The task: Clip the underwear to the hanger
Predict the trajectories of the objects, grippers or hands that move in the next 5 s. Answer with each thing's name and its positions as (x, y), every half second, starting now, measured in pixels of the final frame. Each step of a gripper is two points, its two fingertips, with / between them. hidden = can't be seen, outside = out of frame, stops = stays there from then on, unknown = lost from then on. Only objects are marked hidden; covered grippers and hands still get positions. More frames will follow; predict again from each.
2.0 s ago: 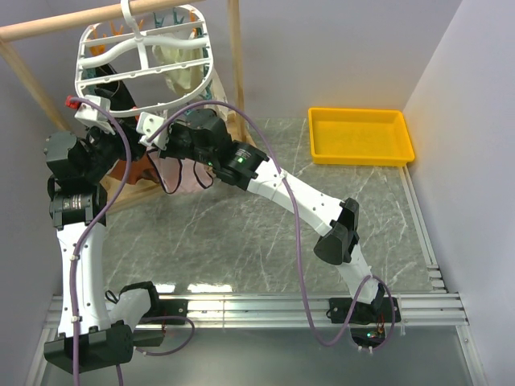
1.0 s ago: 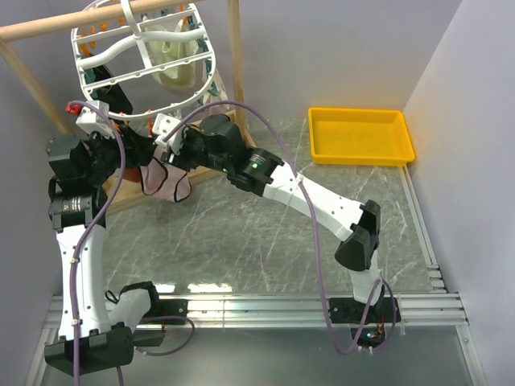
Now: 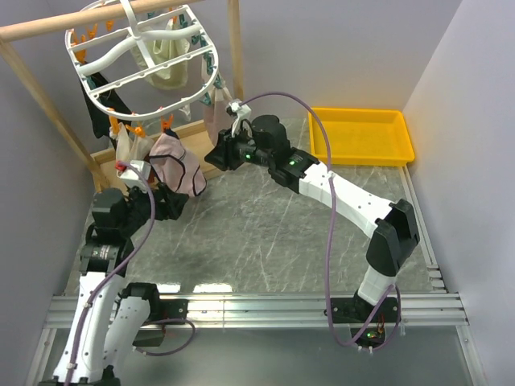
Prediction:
pink underwear with dark trim: (176, 165) (183, 163) (188, 162) (188, 163) (184, 164) (184, 164) (182, 165) (172, 171) (179, 173) (183, 179) (186, 184)
robot's left gripper: (167, 192)/(187, 194) (180, 180)/(203, 180) (188, 174)/(191, 173) (179, 178)/(179, 178) (176, 191)/(176, 191) (171, 189)/(171, 189) (172, 190)/(177, 192) (173, 186)/(185, 186) (179, 188)/(190, 183) (187, 183)/(187, 183) (189, 188)/(189, 188)
robot's right gripper: (205, 158)/(211, 154) (210, 168)/(218, 165) (214, 169)/(222, 166) (215, 168)/(223, 164) (205, 177)/(215, 166) (198, 173)/(207, 164) (207, 168)/(207, 168) (192, 188)/(192, 188) (188, 192)/(188, 192) (182, 213)/(188, 196) (219, 190)/(223, 177)

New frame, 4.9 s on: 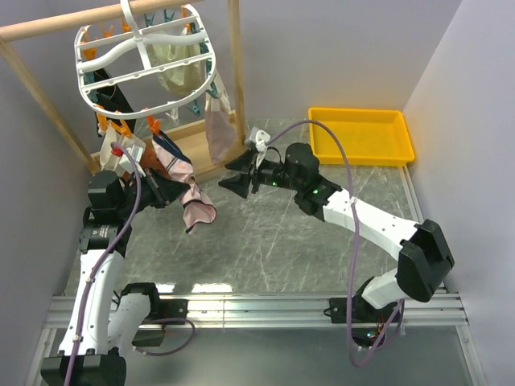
pink underwear with dark trim: (185, 183) (189, 187) (193, 190) (193, 191) (195, 191) (200, 173) (203, 171) (202, 170) (198, 163) (197, 158) (196, 156)
robot's left gripper: (188, 185)/(188, 185) (194, 197)/(194, 197) (195, 201)/(195, 201) (195, 201)/(195, 201) (195, 200)/(195, 200) (182, 194)/(190, 197) (191, 200)/(192, 199) (210, 182)/(211, 182) (211, 174)/(213, 173) (195, 188)/(200, 187) (189, 193)/(197, 196)
robot's right gripper: (218, 183)/(224, 167) (211, 198)/(213, 191) (205, 191)/(206, 189) (207, 198)/(209, 198) (211, 201)/(211, 201) (228, 189)/(228, 189) (232, 188)/(232, 188) (210, 204)/(210, 204) (209, 209)/(209, 209) (212, 197)/(212, 197) (204, 198)/(212, 193)

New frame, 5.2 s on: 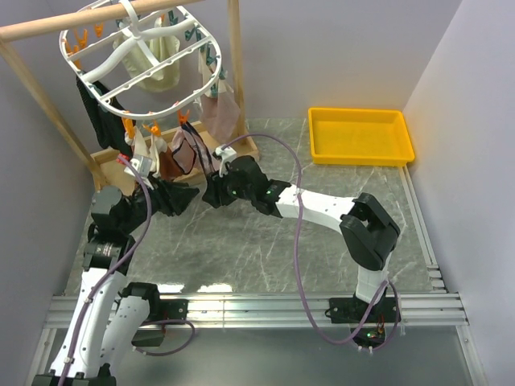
pink underwear with dark trim: (196, 155) (194, 159) (200, 161) (201, 162) (201, 162) (202, 162) (201, 161) (193, 169) (185, 174) (191, 167) (185, 173)
white oval clip hanger: (140, 59) (139, 59) (139, 59) (139, 59) (139, 59) (139, 59) (141, 59) (150, 59) (160, 58) stops
robot's left gripper: (188, 184)/(198, 188) (187, 172)/(198, 177) (190, 151)/(198, 156) (190, 128)/(200, 135) (189, 124)/(199, 129) (183, 121)/(193, 125) (181, 126)/(191, 131) (189, 134)/(199, 141) (198, 134)/(209, 142) (199, 123)/(212, 131) (201, 115)/(212, 121)
robot's right gripper: (204, 197)/(214, 191) (208, 182)/(221, 174) (228, 146)/(238, 140) (218, 106)/(231, 96) (211, 99)/(224, 88) (207, 97)/(217, 86) (209, 95)/(209, 95) (208, 98)/(208, 98) (208, 109)/(208, 109) (207, 113)/(207, 113) (205, 113)/(205, 113)

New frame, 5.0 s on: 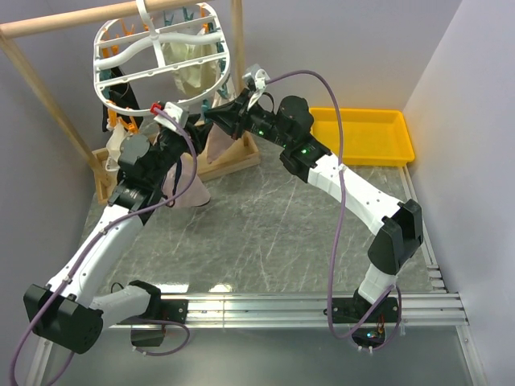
robot's left gripper: (201, 115)/(212, 121) (209, 109)/(212, 111) (208, 107)/(212, 109) (210, 106)/(213, 108) (211, 106)/(214, 108) (210, 107)/(214, 109) (212, 108)/(215, 110) (210, 115)/(217, 121) (203, 114)/(210, 120) (202, 108)/(213, 116) (209, 106)/(214, 109)
robot's right gripper: (205, 113)/(205, 113) (202, 109)/(202, 109) (216, 108)/(227, 100) (206, 104)/(216, 95) (198, 105)/(207, 98) stops

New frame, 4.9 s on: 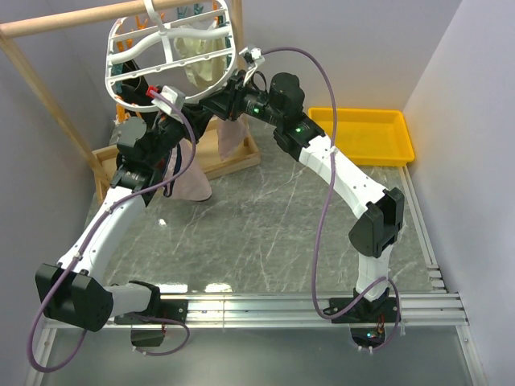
robot's left gripper: (209, 106)/(214, 109) (209, 106)/(213, 109) (197, 117)/(211, 130) (193, 154)/(201, 171) (208, 116)/(221, 125) (213, 110)/(216, 111) (214, 110)/(217, 111) (204, 115)/(217, 124) (190, 159)/(198, 187) (189, 204)/(188, 219) (176, 197)/(175, 224)
robot's right gripper: (199, 101)/(203, 99) (200, 102)/(204, 100) (202, 104)/(206, 101) (203, 103)/(206, 101) (203, 104)/(207, 102) (204, 104)/(211, 100) (205, 104)/(210, 101) (209, 101)/(209, 101) (211, 101)/(212, 100) (214, 100)/(216, 99) (215, 100)/(216, 100)

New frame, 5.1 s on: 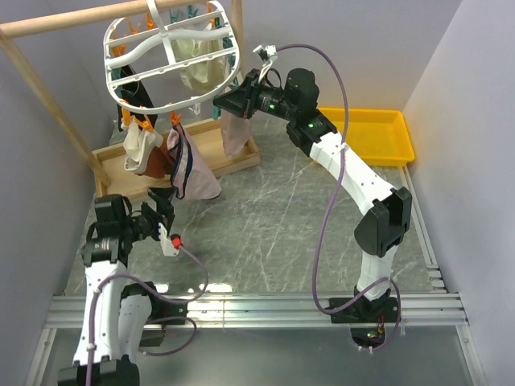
robot's left gripper: (176, 190)/(175, 215) (173, 187)/(175, 208) (175, 188)/(178, 210) (179, 195)/(180, 207) (192, 203)/(192, 203) (220, 193)/(220, 193) (225, 180)/(224, 183) (215, 180)/(209, 195) (204, 173)/(192, 194) (206, 172)/(194, 192) (209, 165)/(199, 184)

